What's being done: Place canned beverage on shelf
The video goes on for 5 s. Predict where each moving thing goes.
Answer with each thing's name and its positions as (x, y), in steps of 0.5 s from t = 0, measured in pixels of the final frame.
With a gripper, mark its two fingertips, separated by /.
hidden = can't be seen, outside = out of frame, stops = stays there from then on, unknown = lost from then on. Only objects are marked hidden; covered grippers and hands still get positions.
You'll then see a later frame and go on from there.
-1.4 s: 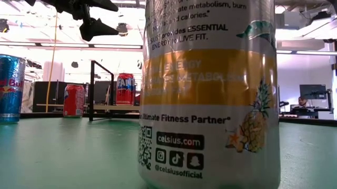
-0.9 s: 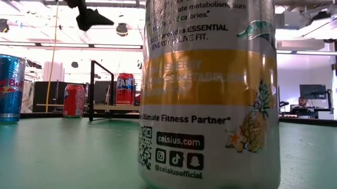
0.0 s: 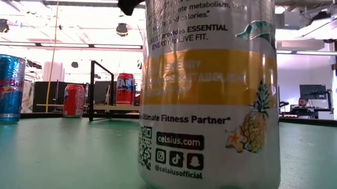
white Celsius can: (210, 92) (210, 92) (210, 92) (210, 92) (210, 92) (210, 92) (209, 92) (189, 63) (158, 29) (156, 45) (154, 61)
robot's left gripper: outside outside outside outside outside outside outside outside outside outside (164, 35)/(150, 25)
robot's right gripper: outside outside outside outside outside outside outside outside outside outside (194, 4)/(194, 5)

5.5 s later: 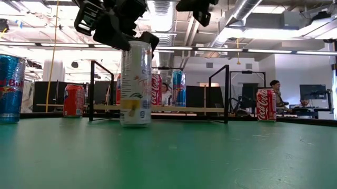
white Celsius can: (136, 84) (132, 86) (133, 85) (134, 85) (134, 85) (134, 85) (134, 85) (132, 85) (130, 80) (133, 69) (125, 86)
robot's left gripper: (150, 54)/(132, 46) (151, 58)/(123, 44) (159, 47)/(138, 35) (155, 36)/(152, 16) (140, 30)/(148, 19) (143, 41)/(155, 31) (140, 55)/(151, 45) (141, 65)/(148, 56) (140, 54)/(135, 51) (142, 50)/(129, 44) (139, 64)/(120, 58)
robot's right gripper: (176, 12)/(176, 13) (174, 11)/(174, 12) (175, 14)/(175, 15) (193, 17)/(193, 17) (208, 12)/(207, 12) (209, 15)/(209, 15) (213, 17)/(212, 18) (211, 16)/(211, 17) (202, 13)/(202, 14) (200, 6)/(200, 7) (191, 4)/(191, 5)

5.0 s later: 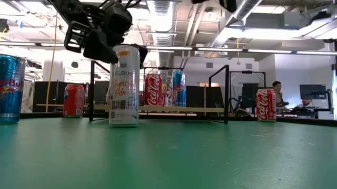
robot's left gripper: (139, 64)/(120, 58) (141, 66)/(110, 54) (131, 54)/(105, 42) (110, 29)/(97, 20) (100, 13)/(88, 3) (99, 11)/(83, 0) (99, 11)/(83, 1) (98, 13)/(82, 3) stops
robot's right gripper: (191, 4)/(191, 5) (175, 12)/(176, 13) (169, 2)/(169, 5) outside/(143, 12) (113, 10)/(126, 31) (115, 20)/(129, 39) (113, 26)/(126, 43) (112, 31)/(123, 47) (107, 41)/(120, 53) (108, 42)/(120, 53) (109, 36)/(122, 46)

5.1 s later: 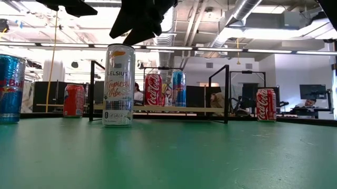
white Celsius can: (119, 86) (119, 86) (119, 86) (119, 86) (147, 70) (183, 50) (206, 63) (209, 67) (207, 69) (205, 77) (202, 84)
robot's left gripper: (97, 13)/(81, 4) (97, 13)/(81, 4) (97, 13)/(81, 4) (97, 13)/(81, 4) (97, 15)/(81, 6) (100, 13)/(89, 4) (100, 14)/(102, 3) (98, 15)/(103, 1) (99, 13)/outside stops
robot's right gripper: (110, 37)/(123, 47) (110, 39)/(123, 50) (109, 48)/(123, 59) (111, 50)/(123, 61) (125, 50)/(135, 61) (176, 26)/(180, 35) (202, 44)/(202, 49) (208, 52)/(207, 57) (207, 53)/(205, 59) (199, 67)/(198, 71) (199, 68)/(199, 72)

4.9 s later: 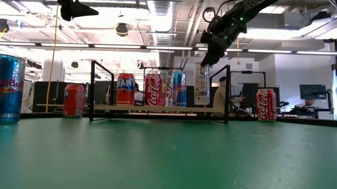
robot's left gripper: (100, 12)/outside (100, 12)/outside (100, 12)/outside (100, 13)/outside (100, 13)/outside (100, 14)/outside (100, 14)/outside (99, 15)/(103, 1) (98, 17)/(103, 6) (97, 43)/(110, 41) (87, 50)/(103, 53)
robot's right gripper: (199, 68)/(199, 72) (199, 68)/(199, 71) (199, 73)/(199, 77) (201, 74)/(200, 78) (202, 74)/(202, 79) (202, 75)/(202, 80) (202, 68)/(202, 72) (200, 51)/(199, 58) (198, 28)/(196, 41) (207, 16)/(204, 34) (216, 0)/(209, 21)

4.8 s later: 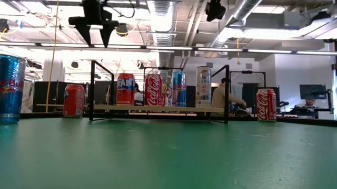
robot's left gripper: (91, 45)/(106, 47) (80, 61)/(96, 64) (78, 67)/(95, 69) (77, 65)/(94, 68) (77, 43)/(95, 44) (75, 64)/(96, 63) (64, 73)/(86, 74) (62, 84)/(84, 87) (61, 85)/(83, 88) (64, 86)/(79, 89) (64, 86)/(78, 89)
robot's right gripper: (213, 5)/(208, 26) outside/(211, 15) outside/(215, 12) outside/(213, 14) outside/(205, 11) outside/(198, 11) outside/(195, 11) (207, 0)/(197, 16) stops

